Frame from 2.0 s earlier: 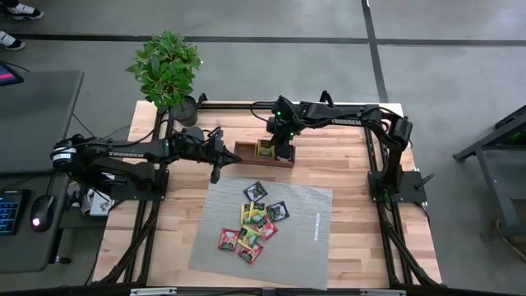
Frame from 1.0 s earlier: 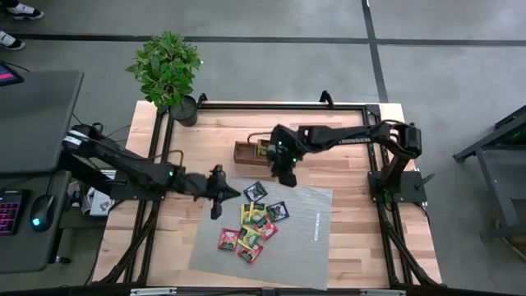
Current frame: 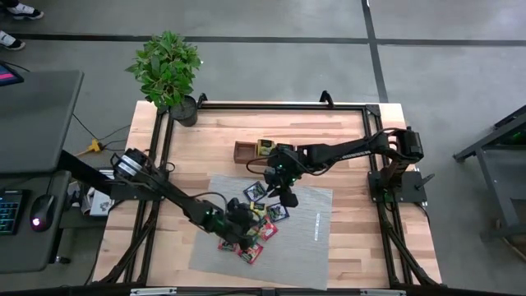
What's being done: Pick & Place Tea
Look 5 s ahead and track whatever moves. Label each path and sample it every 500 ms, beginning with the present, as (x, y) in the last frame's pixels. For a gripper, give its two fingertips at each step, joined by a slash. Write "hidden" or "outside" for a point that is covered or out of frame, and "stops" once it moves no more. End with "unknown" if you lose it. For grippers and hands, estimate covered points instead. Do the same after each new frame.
robot's left gripper: (257, 223)/(257, 223) (254, 219)/(254, 219) (253, 219)/(253, 219) (252, 219)/(252, 219) (252, 219)/(252, 219) (252, 219)/(252, 219) (252, 218)/(252, 218) (252, 218)/(252, 218) (252, 219)/(252, 219) (257, 222)/(257, 222) (242, 200)/(242, 200)
robot's right gripper: (268, 197)/(267, 193) (269, 198)/(267, 193) (271, 203)/(270, 199) (269, 206)/(267, 199) (266, 208)/(266, 200) (265, 211)/(264, 203) (264, 212)/(263, 205) (264, 208)/(264, 208) stops

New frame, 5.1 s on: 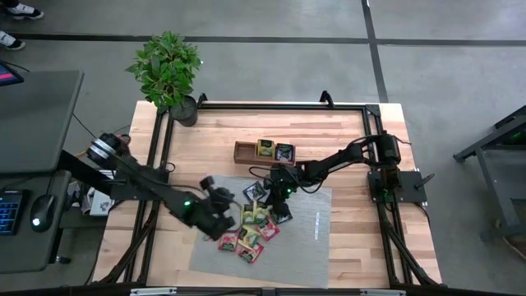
yellow tea bag: (261, 211) (260, 194) (262, 172) (265, 149) (264, 146) (265, 147) stops
robot's left gripper: (234, 195)/(234, 195) (221, 194)/(221, 194) (222, 194)/(222, 194) (222, 198)/(222, 198) (223, 199)/(223, 200) (223, 199)/(223, 199) (223, 199)/(223, 199) (223, 199)/(223, 199) (223, 200)/(223, 200) (235, 198)/(235, 198) (240, 192)/(240, 192)
robot's right gripper: (265, 205)/(265, 205) (265, 193)/(265, 193) (268, 164)/(268, 164) (272, 138)/(272, 138) (270, 141)/(270, 141) (268, 144)/(268, 144) (269, 147)/(269, 147) (267, 146)/(267, 146) (267, 148)/(268, 144) (270, 146)/(271, 139) (273, 169)/(274, 162)

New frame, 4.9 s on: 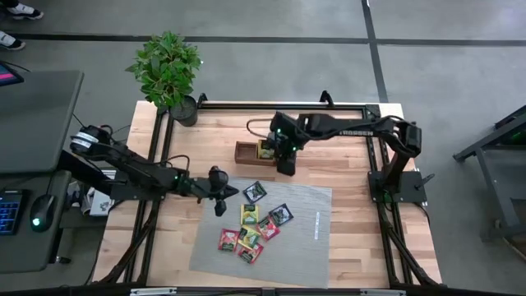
dark blue tea bag: (255, 192) (255, 192) (255, 192) (255, 192) (256, 192) (255, 193) (254, 193) (254, 193) (254, 193) (254, 193) (262, 182)
robot's left gripper: (238, 192)/(238, 192) (248, 198)/(248, 198) (248, 197)/(248, 197) (246, 197)/(246, 197) (245, 196)/(245, 196) (245, 196)/(245, 196) (245, 196)/(245, 196) (245, 196)/(245, 196) (245, 197)/(245, 197) (246, 196)/(246, 196) (236, 187)/(236, 188)
robot's right gripper: (273, 165)/(273, 157) (270, 185)/(271, 178) (267, 187)/(268, 180) (262, 185)/(266, 179) (261, 189)/(266, 185) (255, 191)/(260, 187) (260, 190)/(265, 186) (259, 192)/(262, 188) (261, 190)/(261, 190) (262, 191)/(262, 191) (262, 182)/(262, 182)

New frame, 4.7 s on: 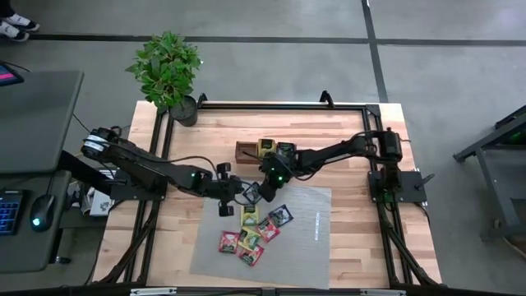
dark blue tea bag: (254, 193) (267, 175) (280, 157) (287, 147) stops
robot's right gripper: (261, 191)/(261, 190) (272, 168)/(272, 168) (302, 143)/(302, 143) (295, 143)/(295, 143) (291, 146)/(291, 146) (290, 146)/(290, 146) (290, 148)/(290, 148) (290, 151)/(290, 151) (291, 146)/(291, 146) (290, 149)/(290, 148) (289, 152)/(290, 144)

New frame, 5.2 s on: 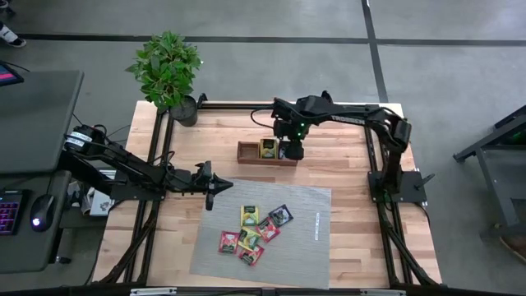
robot's left gripper: (233, 185)/(233, 185) (233, 188)/(233, 188) (239, 190)/(239, 190) (243, 198)/(243, 198) (273, 214)/(273, 214) (273, 215)/(273, 215) stops
robot's right gripper: (289, 150)/(289, 141) (283, 170)/(282, 161) (289, 194)/(288, 185) (294, 206)/(294, 206) (294, 212)/(294, 212) (290, 217)/(290, 217) (291, 226)/(291, 226) (289, 226)/(289, 226) (285, 222)/(285, 222) (286, 220)/(286, 220) (286, 217)/(286, 217)

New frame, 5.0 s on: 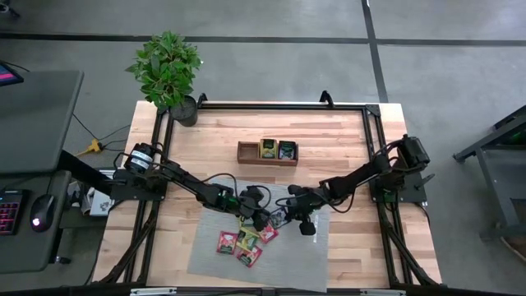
dark blue tea bag: (279, 218) (279, 218) (278, 218) (276, 214) (275, 211) (275, 210) (276, 209) (279, 203) (279, 190) (276, 175) (275, 167)
robot's left gripper: (269, 214)/(269, 214) (266, 214)/(269, 218) (267, 212)/(272, 218) (267, 212)/(272, 218) (268, 207)/(273, 212) (270, 209)/(271, 209) (272, 208)/(272, 208) (275, 204)/(275, 204) (274, 189)/(274, 189) (272, 169)/(272, 169) (270, 164)/(270, 164)
robot's right gripper: (286, 217)/(286, 217) (287, 217)/(287, 217) (285, 217)/(285, 217) (281, 212)/(281, 212) (281, 213)/(281, 213) (281, 212)/(281, 212) (281, 213)/(281, 213) (280, 204)/(280, 204) (293, 177)/(293, 176) (302, 159)/(303, 158) (294, 165)/(295, 157)

